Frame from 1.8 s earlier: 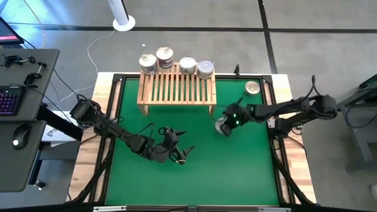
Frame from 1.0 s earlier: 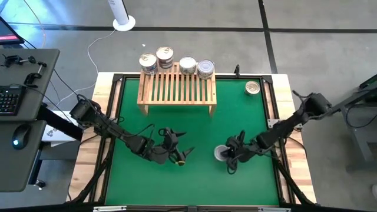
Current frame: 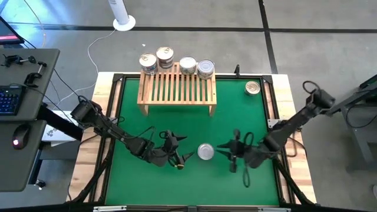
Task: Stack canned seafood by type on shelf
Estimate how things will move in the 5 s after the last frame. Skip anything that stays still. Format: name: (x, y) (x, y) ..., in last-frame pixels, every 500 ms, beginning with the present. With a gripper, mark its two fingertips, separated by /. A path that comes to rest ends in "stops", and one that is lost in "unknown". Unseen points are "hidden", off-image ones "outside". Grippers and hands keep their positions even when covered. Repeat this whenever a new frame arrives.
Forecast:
silver can: (206, 151) (206, 151) (206, 151) (206, 151) (204, 151) (202, 151) (201, 152) (200, 151) (199, 151) stops
robot's left gripper: (188, 137)/(195, 152) (192, 140)/(198, 155) (192, 145)/(195, 161) (194, 141)/(198, 155) (200, 142)/(202, 156) (196, 144)/(198, 159) (193, 147)/(195, 162) (194, 144)/(196, 159) (196, 142)/(198, 157) (193, 146)/(196, 161) (192, 148)/(195, 163)
robot's right gripper: (214, 150)/(215, 147) (228, 168)/(227, 154) (216, 163)/(217, 148) (207, 160)/(209, 146) (204, 159)/(205, 145) (206, 160)/(207, 148) (208, 161)/(208, 151) (204, 159)/(205, 145) (199, 160)/(199, 145) (201, 159)/(201, 146) (202, 159)/(202, 147)

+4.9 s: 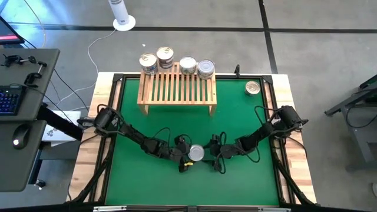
silver can: (196, 153) (202, 154) (205, 156) stops
robot's left gripper: (192, 149)/(194, 163) (194, 146)/(198, 161) (197, 141)/(199, 159) (199, 147)/(201, 162) (200, 148)/(202, 161) (204, 150)/(204, 162) (206, 149)/(206, 163) (197, 154)/(197, 167) (199, 151)/(200, 164) stops
robot's right gripper: (202, 161)/(201, 149) (210, 155)/(213, 143) (216, 159)/(219, 147) (214, 166)/(215, 154) (207, 164)/(208, 152) (207, 167)/(206, 154) (212, 166)/(211, 153) (212, 164)/(212, 152) (206, 164)/(206, 151) stops

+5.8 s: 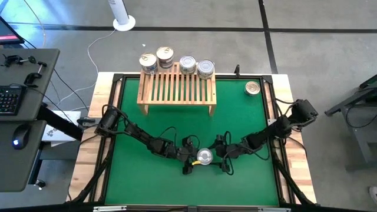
silver can: (204, 157) (204, 157) (204, 157) (203, 157) (203, 156) (210, 156) (209, 118) (208, 104) (207, 98) (206, 93) (207, 92)
robot's left gripper: (200, 151)/(201, 162) (200, 151)/(200, 163) (200, 151)/(200, 163) (200, 151)/(200, 163) (197, 151)/(198, 162) (191, 154)/(193, 166) (191, 153)/(193, 166) (192, 153)/(194, 165) (193, 152)/(195, 165) (197, 121)/(202, 134) (200, 89)/(206, 100)
robot's right gripper: (209, 164)/(207, 150) (208, 163)/(206, 149) (207, 165)/(204, 149) (205, 165)/(202, 150) (205, 164)/(203, 150) (210, 165)/(209, 151) (211, 127)/(214, 113) (204, 100)/(209, 88) (204, 98)/(210, 85) (205, 99)/(211, 86) (208, 94)/(215, 81)

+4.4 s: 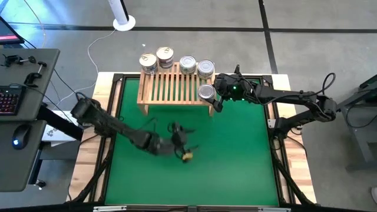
robot's left gripper: (196, 132)/(200, 145) (200, 89)/(206, 100) (200, 93)/(206, 104) (197, 84)/(203, 94) (201, 86)/(206, 97) (201, 86)/(207, 96) (203, 91)/(208, 101) (192, 97)/(198, 109) (197, 94)/(203, 105) (198, 84)/(205, 94) (199, 97)/(205, 110)
robot's right gripper: (205, 99)/(211, 86) (207, 96)/(213, 84) (218, 97)/(225, 84) (221, 117)/(226, 103) (223, 121)/(227, 106) (224, 122)/(229, 108) (228, 117)/(235, 103) (231, 112)/(241, 101) (237, 101)/(248, 93) (236, 101)/(248, 93) (240, 96)/(252, 90)

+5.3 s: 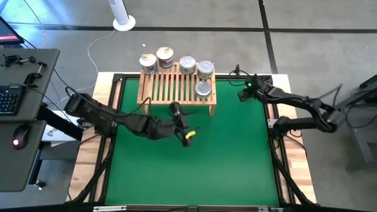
gold-lidded can: hidden hidden hidden (238, 124) (227, 145) (198, 151) (189, 152) (189, 152) (189, 152) (193, 152) (195, 152)
robot's left gripper: (196, 111)/(201, 125) (184, 121)/(191, 133) (182, 124)/(189, 137) (182, 124)/(188, 137) (180, 135)/(185, 149) (167, 147)/(172, 160) (163, 153)/(168, 164) (172, 145)/(178, 155) (180, 150)/(182, 163) (188, 147)/(189, 161) (193, 147)/(194, 160)
robot's right gripper: (246, 89)/(252, 86) (251, 87)/(251, 87) (245, 99)/(245, 99) (239, 124)/(239, 124) (229, 151)/(229, 151) (196, 153)/(196, 153) (181, 152)/(181, 152) (198, 153)/(198, 153) (201, 154)/(201, 154) (206, 148)/(206, 148) (201, 148)/(201, 148)

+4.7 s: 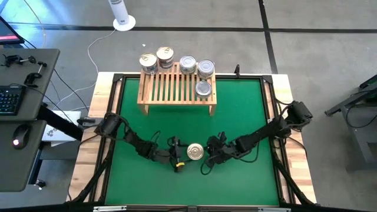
gold-lidded can: (195, 151) (196, 152) (197, 152) (197, 153) (199, 154) (201, 154) (202, 154) (202, 155) (199, 156) stops
robot's left gripper: (191, 146)/(192, 160) (194, 147)/(195, 160) (195, 147)/(195, 161) (195, 147)/(195, 162) (195, 149)/(194, 164) (200, 149)/(200, 164) (201, 148)/(201, 163) (201, 148)/(201, 164) (200, 148)/(199, 164) (194, 151)/(194, 166) (191, 150)/(192, 166)
robot's right gripper: (203, 148)/(203, 148) (201, 148)/(201, 148) (201, 147)/(201, 147) (202, 147)/(202, 147) (206, 147)/(206, 147) (205, 147)/(205, 147) (209, 143)/(209, 143) (210, 151)/(210, 151) stops

